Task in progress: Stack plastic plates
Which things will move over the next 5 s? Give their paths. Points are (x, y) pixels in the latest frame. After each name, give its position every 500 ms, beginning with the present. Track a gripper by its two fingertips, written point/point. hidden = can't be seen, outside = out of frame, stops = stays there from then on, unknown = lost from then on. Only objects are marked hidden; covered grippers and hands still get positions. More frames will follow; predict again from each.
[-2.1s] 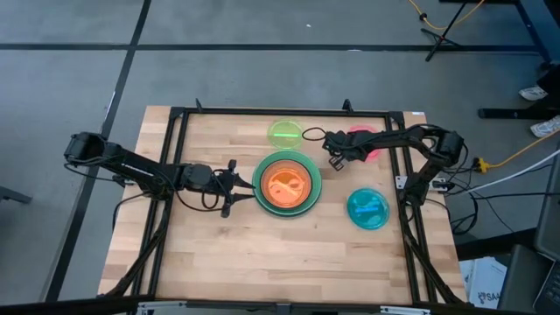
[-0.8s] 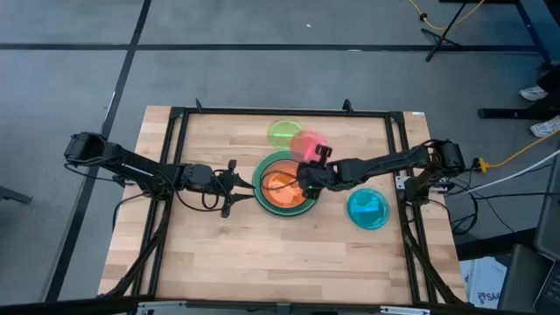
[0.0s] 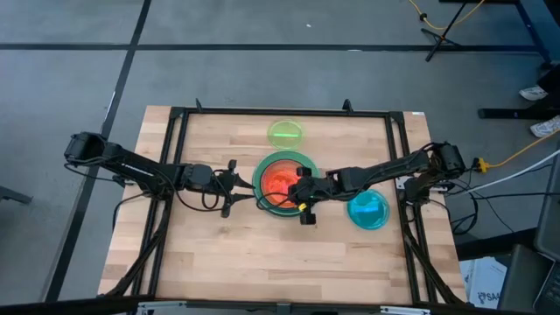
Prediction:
robot's right gripper: (289, 199)/(289, 199) (289, 197)/(289, 197) (289, 199)/(289, 196) (291, 192)/(292, 185) (298, 147)/(302, 141) (305, 126)/(310, 122) (304, 131)/(309, 129) (302, 129)/(307, 127) (299, 130)/(304, 128) stops

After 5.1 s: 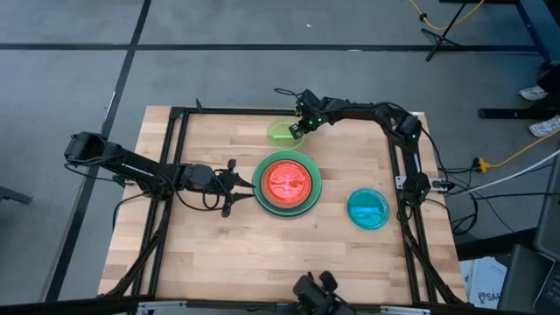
lime green translucent plate: (284, 136) (288, 124) (294, 136) (292, 162) (288, 178) (289, 182) stops
robot's right gripper: (300, 130)/(300, 130) (303, 112)/(303, 112) (308, 119)/(308, 119) (299, 145)/(299, 145) (295, 157)/(295, 157) (295, 164)/(295, 164) (305, 165)/(307, 159) (329, 181)/(331, 175) (338, 184)/(340, 179) (335, 195)/(339, 190) (324, 211)/(328, 206)

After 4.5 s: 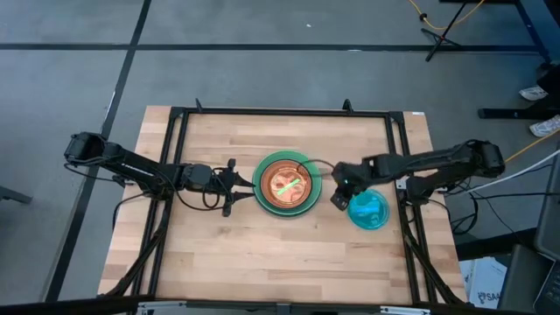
blue translucent plate: (367, 208) (367, 208) (367, 208) (368, 208) (369, 208) (353, 186) (314, 179) (288, 184) stops
robot's right gripper: (335, 195)/(339, 190) (324, 211)/(328, 206) (341, 212)/(346, 207) (346, 212)/(352, 208) (349, 212)/(352, 209) (347, 201)/(347, 201) (316, 190)/(316, 189) (291, 205)/(291, 205) (290, 204)/(290, 204) (292, 199)/(292, 199) (297, 203)/(297, 196)

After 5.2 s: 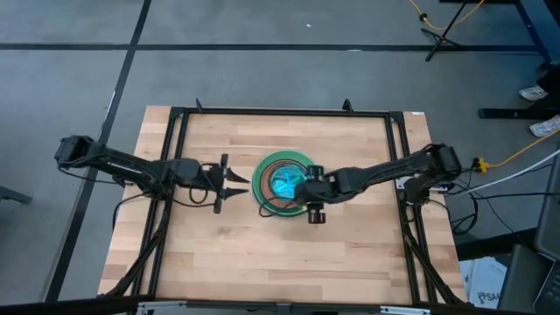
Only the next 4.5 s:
robot's left gripper: (251, 184)/(250, 191) (235, 171)/(235, 174) (227, 174)/(227, 174) (222, 174)/(222, 175) stops
robot's right gripper: (304, 200)/(304, 192) (321, 185)/(322, 178) (342, 172)/(342, 172) (352, 175)/(352, 175) (352, 186)/(352, 186) stops

